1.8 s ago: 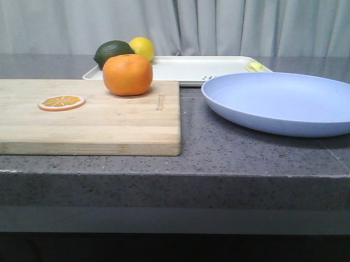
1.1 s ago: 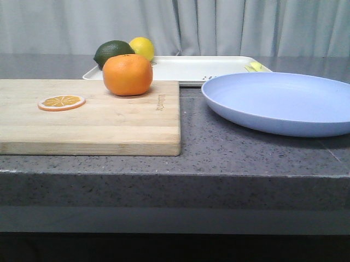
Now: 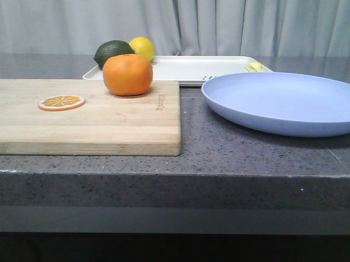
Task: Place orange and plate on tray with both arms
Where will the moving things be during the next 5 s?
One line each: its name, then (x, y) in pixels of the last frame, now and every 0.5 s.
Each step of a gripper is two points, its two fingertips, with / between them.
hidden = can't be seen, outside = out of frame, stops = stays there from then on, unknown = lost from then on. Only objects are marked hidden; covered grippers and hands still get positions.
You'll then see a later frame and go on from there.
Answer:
whole orange: (127, 75) (127, 75) (127, 75) (127, 75) (127, 75) (127, 75) (127, 75) (184, 43) (239, 42) (283, 86) (285, 89)
left gripper: outside outside outside outside (40, 8)/(106, 13) (72, 40)/(132, 50) (103, 71)/(157, 87) (159, 41)/(216, 54) (214, 40)/(273, 53) (257, 79)/(316, 97) (246, 53)/(310, 65)

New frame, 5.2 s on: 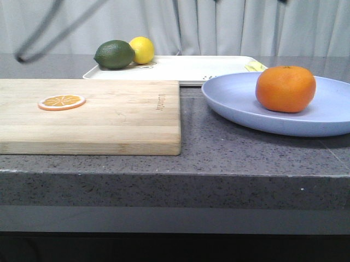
whole orange: (285, 89) (285, 89) (285, 89) (285, 89) (285, 89) (285, 89) (285, 89) (292, 91) (297, 90) (272, 68) (228, 34)
light blue plate: (289, 104) (289, 104) (289, 104) (289, 104) (289, 104) (289, 104) (289, 104) (293, 103) (296, 100) (270, 78) (226, 43)

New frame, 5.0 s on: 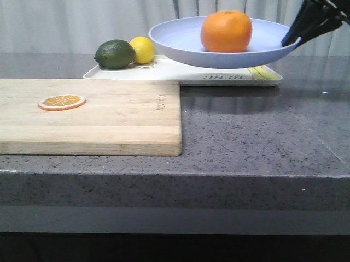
whole orange: (226, 33) (195, 34) (195, 54) (194, 58) stops
light blue plate: (224, 42) (193, 40) (195, 59) (195, 65) stops
right gripper: (283, 45)/(291, 50) (239, 46)/(243, 53) (238, 64)/(242, 70) (237, 55)/(248, 63) (242, 22)/(255, 31) outside outside outside outside outside outside

